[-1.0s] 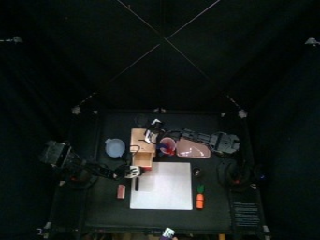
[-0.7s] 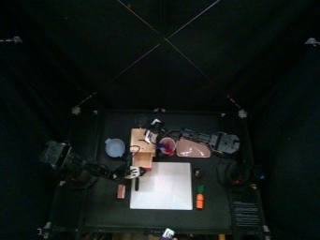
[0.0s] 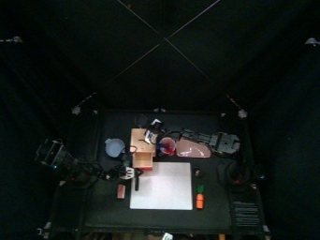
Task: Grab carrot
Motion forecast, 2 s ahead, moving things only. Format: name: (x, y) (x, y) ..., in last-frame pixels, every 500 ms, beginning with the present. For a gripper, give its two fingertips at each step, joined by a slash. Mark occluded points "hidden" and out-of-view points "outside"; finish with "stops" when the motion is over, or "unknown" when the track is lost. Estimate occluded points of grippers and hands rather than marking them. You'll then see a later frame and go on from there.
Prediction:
right gripper: (149, 143)/(150, 144) (146, 145)/(147, 147) (163, 170)/(163, 172) (185, 193)/(186, 195) (193, 198)/(196, 201)

